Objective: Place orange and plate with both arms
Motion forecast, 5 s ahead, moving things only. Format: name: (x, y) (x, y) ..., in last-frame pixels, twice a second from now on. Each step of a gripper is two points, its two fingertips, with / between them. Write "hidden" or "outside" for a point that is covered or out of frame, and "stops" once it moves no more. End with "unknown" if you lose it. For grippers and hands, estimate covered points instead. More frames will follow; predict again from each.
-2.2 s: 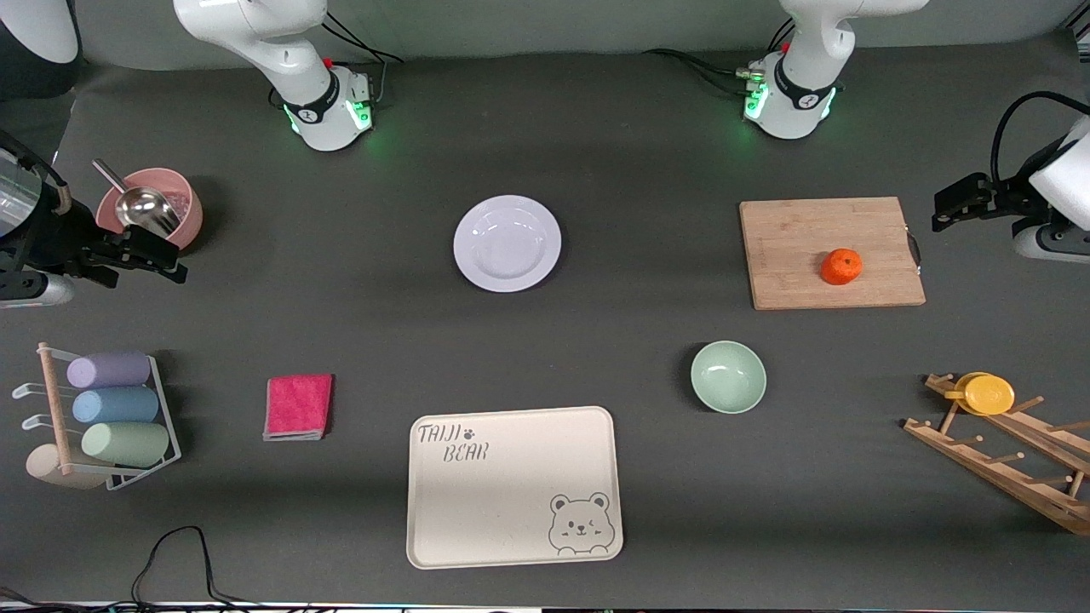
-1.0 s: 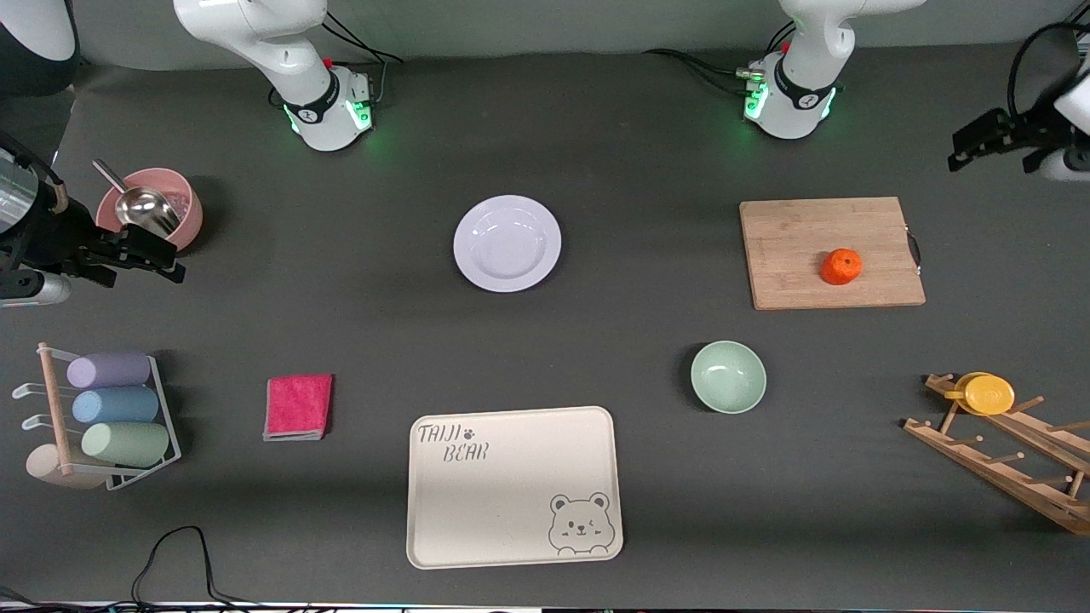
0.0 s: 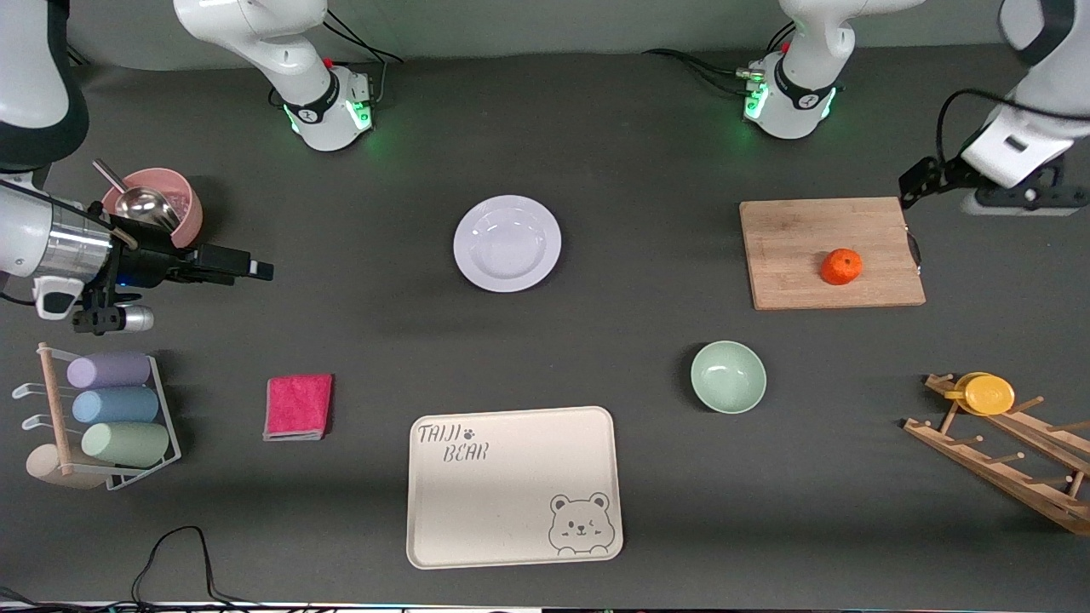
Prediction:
orange: (841, 266) (841, 266) (841, 266) (841, 266) (841, 266) (843, 266) (878, 265) (886, 235) (707, 204) (574, 193) (515, 212)
robot's left gripper: (905, 205)/(966, 205) (857, 254)/(908, 255) (833, 268)/(880, 270) (823, 276)/(868, 278) (820, 273)/(865, 275) (825, 273)/(856, 275) (867, 270)/(904, 271) (864, 242)/(908, 239) (681, 211)/(723, 203) (547, 198)/(583, 189) (496, 224)/(528, 216)
robot's right gripper: (238, 279)/(273, 274) (284, 277)/(303, 268) (300, 291)/(302, 283) (322, 286)/(315, 273) (355, 303)/(345, 290) (386, 312)/(380, 300) (406, 298)/(402, 289) (411, 275)/(408, 263) (420, 263)/(417, 246) (429, 252)/(423, 235) (429, 254)/(422, 236)

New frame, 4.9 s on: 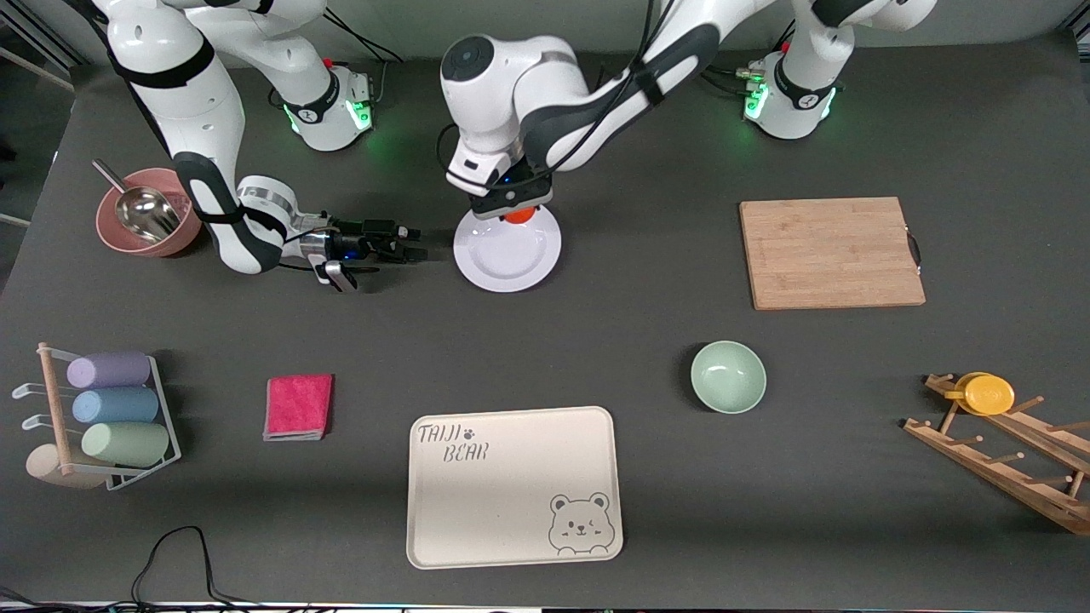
orange: (518, 206) (507, 228) (505, 236) (506, 238) (506, 238) (506, 238) (506, 238) (506, 238) (506, 238) (506, 236) (504, 225)
robot's left gripper: (502, 216)/(534, 207) (487, 239)/(517, 231) (492, 242)/(521, 235) (486, 245)/(526, 237) (494, 234)/(540, 223) (633, 239)/(692, 225) (856, 257)/(925, 246) (949, 254)/(1023, 248) (981, 248)/(1061, 244) (967, 247)/(1049, 247) (966, 237)/(1047, 237)
robot's right gripper: (429, 253)/(422, 236) (429, 254)/(422, 237) (428, 259)/(422, 241) (429, 262)/(421, 242) (436, 255)/(427, 234) (436, 267)/(431, 246) (444, 272)/(441, 249) (457, 267)/(455, 243) (465, 264)/(464, 240) (469, 263)/(470, 244) (471, 255)/(471, 254)

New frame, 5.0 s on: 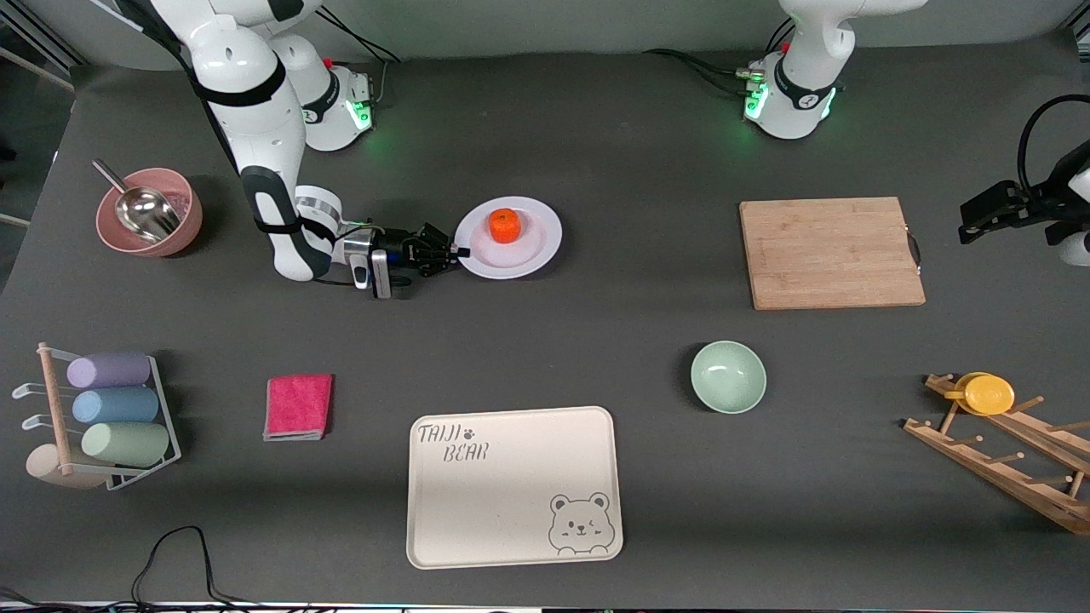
orange: (504, 225) (504, 226) (497, 221) (474, 247) (463, 294) (439, 383) (465, 438) (491, 459) (499, 470) stops
pale lavender plate: (508, 237) (508, 240) (502, 237) (480, 264) (469, 314) (441, 407) (467, 460) (493, 479) (499, 488) stops
robot's left gripper: (966, 236)/(1047, 237) (962, 236)/(1041, 237) (960, 235)/(1040, 237) (958, 235)/(1038, 237) (953, 235)/(1031, 238) (949, 237)/(1026, 240) (942, 244)/(1017, 247) stops
robot's right gripper: (471, 255)/(471, 254) (471, 256)/(471, 255) (465, 256)/(465, 255) (438, 282)/(438, 281) (419, 335)/(418, 335) (383, 423)/(383, 423) (418, 489)/(417, 489) (442, 492)/(442, 492) (451, 497)/(451, 497) stops

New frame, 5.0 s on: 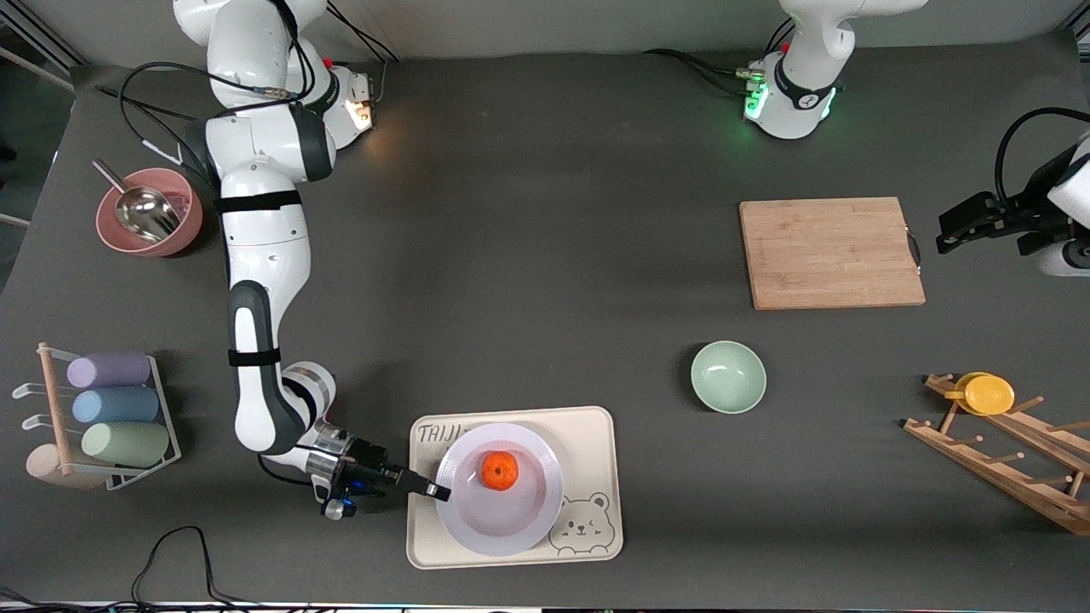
robot's right gripper: (452, 497)/(452, 497) (451, 497)/(451, 497) (444, 498)/(444, 495) (426, 501)/(433, 493) (384, 496)/(402, 481) (341, 466)/(366, 453) (254, 412)/(296, 400) (174, 335)/(229, 323) (141, 304)/(196, 297) (124, 294)/(182, 292) (146, 286)/(207, 283)

